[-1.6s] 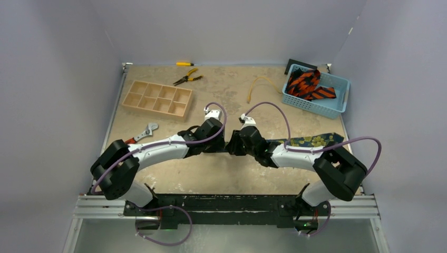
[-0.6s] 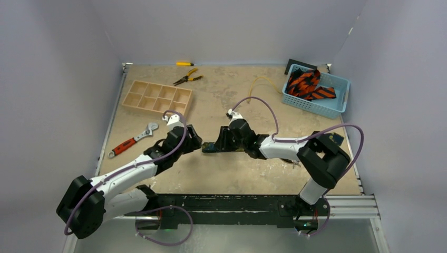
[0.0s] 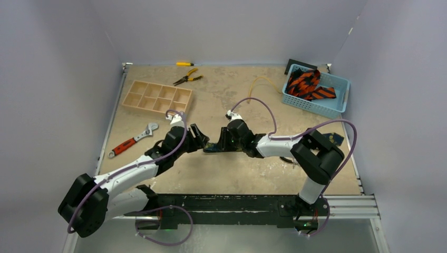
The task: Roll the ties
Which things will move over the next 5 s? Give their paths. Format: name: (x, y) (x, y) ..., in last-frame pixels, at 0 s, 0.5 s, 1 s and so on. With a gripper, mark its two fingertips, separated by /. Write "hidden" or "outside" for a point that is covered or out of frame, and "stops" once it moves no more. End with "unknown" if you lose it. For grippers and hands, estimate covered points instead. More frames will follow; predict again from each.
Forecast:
blue floral tie: (279, 143) (279, 143) (279, 143) (279, 143) (279, 143) (279, 143) (278, 143) (270, 143) (264, 143) stops
robot's left gripper: (197, 141)/(208, 138) (200, 145)/(210, 143) (200, 148)/(208, 145) (204, 149)/(211, 146) (203, 146)/(209, 144) (207, 146)/(211, 144) (208, 147)/(209, 147) (198, 144)/(200, 143) (191, 147)/(193, 147) stops
robot's right gripper: (217, 146)/(221, 146) (219, 145)/(221, 145) (218, 143)/(220, 143) (218, 144)/(220, 143) (217, 143)/(220, 143) (218, 143)/(220, 143) (216, 143)/(221, 142) (218, 140)/(220, 139) (206, 141)/(207, 141) (201, 143)/(202, 143) (199, 145)/(200, 145)

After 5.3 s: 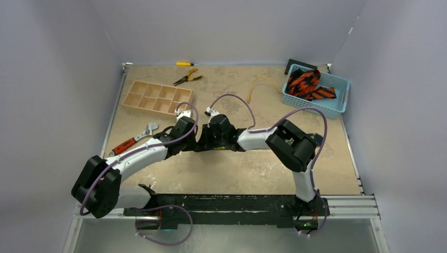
robot's left gripper: (194, 145)/(196, 145) (199, 145)/(201, 145) (198, 144)/(200, 144) (201, 143)/(203, 143) (203, 142)/(205, 142) (207, 141)/(209, 141) (212, 142)/(214, 142) (212, 142)/(218, 143) (213, 142)/(221, 143) (213, 140)/(224, 140) (213, 137)/(224, 138)
robot's right gripper: (197, 145)/(198, 145) (200, 146)/(202, 146) (204, 146)/(207, 146) (201, 146)/(203, 146) (211, 146)/(215, 146) (222, 138)/(225, 138) (222, 138)/(226, 138) (227, 138)/(233, 138) (229, 140)/(235, 140) (231, 142)/(237, 142) (227, 140)/(234, 140)

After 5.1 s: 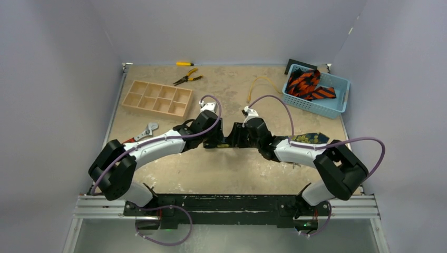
blue floral tie: (271, 141) (271, 141) (271, 141) (271, 141) (271, 141) (271, 141) (270, 141) (269, 141) (267, 141) (263, 140) (253, 139)
robot's left gripper: (212, 136)/(223, 137) (205, 130)/(217, 130) (188, 136)/(200, 132) (197, 136)/(208, 133) (202, 142)/(212, 139) (210, 143)/(216, 140) (208, 143)/(214, 139) (208, 143)/(213, 139) (212, 142)/(213, 140) (205, 135)/(206, 135) (192, 140)/(194, 139)
robot's right gripper: (226, 140)/(233, 140) (216, 134)/(224, 134) (216, 137)/(223, 137) (218, 140)/(223, 139) (220, 140)/(224, 140) (220, 140)/(224, 139) (220, 140)/(224, 139) (221, 140)/(224, 139) (221, 140)/(224, 139) (222, 138)/(229, 138) (226, 138)/(231, 138)

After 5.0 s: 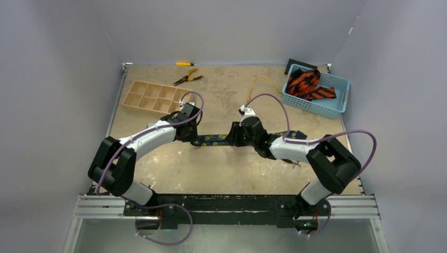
blue floral tie: (252, 139) (248, 138) (245, 138) (243, 138) (242, 138) (242, 138) (243, 137) (246, 135) (249, 133) (252, 130) (253, 129)
robot's left gripper: (192, 139)/(194, 139) (185, 138)/(187, 138) (183, 138)/(185, 137) (184, 136)/(186, 136) (184, 136)/(186, 136) (188, 136)/(190, 136) (190, 136)/(192, 136) (192, 136)/(193, 136) (198, 133)/(202, 132) (199, 137)/(206, 137) (201, 132)/(210, 132)
robot's right gripper: (226, 138)/(231, 138) (222, 141)/(226, 141) (218, 135)/(225, 135) (206, 139)/(211, 138) (195, 139)/(197, 139) (190, 140)/(192, 140) (192, 139)/(195, 139) (198, 140)/(201, 140) (220, 135)/(225, 136) (224, 136)/(229, 136) (223, 133)/(229, 134)

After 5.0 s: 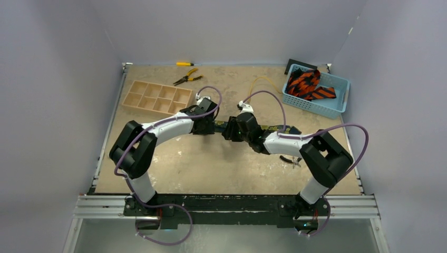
blue floral tie: (254, 129) (254, 129) (252, 129) (249, 129) (246, 129) stops
robot's left gripper: (201, 132)/(210, 132) (203, 127)/(213, 127) (194, 117)/(205, 116) (181, 118)/(191, 113) (183, 116)/(192, 111) (187, 120)/(196, 116) (197, 114)/(206, 112) (202, 116)/(211, 115) (204, 116)/(211, 116) (199, 117)/(210, 114) (201, 120)/(209, 118)
robot's right gripper: (223, 133)/(229, 134) (221, 133)/(230, 134) (218, 132)/(228, 132) (206, 122)/(216, 122) (207, 126)/(215, 126) (212, 123)/(219, 124) (213, 122)/(220, 123) stops

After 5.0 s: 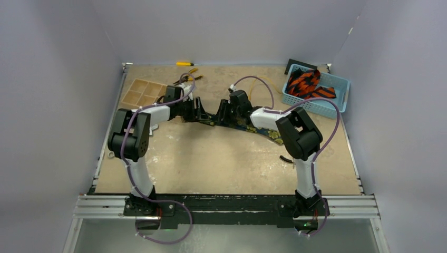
blue floral tie: (244, 126) (244, 126) (238, 128) (227, 125) (224, 125) (224, 125) (225, 125) (229, 125) (240, 128) stops
wooden compartment tray: (157, 99) (157, 99) (157, 99) (157, 99) (157, 99) (157, 99) (160, 99) (180, 102) (204, 103) stops
robot's left gripper: (202, 120)/(209, 118) (208, 120)/(209, 119) (197, 132)/(198, 132) (186, 138)/(188, 137) (185, 140)/(187, 139) (185, 140)/(187, 139) (185, 140)/(187, 139) (189, 138)/(190, 138) (200, 139)/(201, 139) (202, 140)/(203, 139) (203, 140)/(204, 139)
robot's right gripper: (214, 120)/(221, 121) (214, 119)/(222, 121) (214, 106)/(224, 108) (193, 97)/(204, 97) (188, 96)/(198, 96) (188, 96)/(198, 96) (191, 96)/(195, 96) (216, 95)/(217, 95) (237, 97)/(243, 98) (233, 102)/(243, 102) (235, 115)/(240, 115)

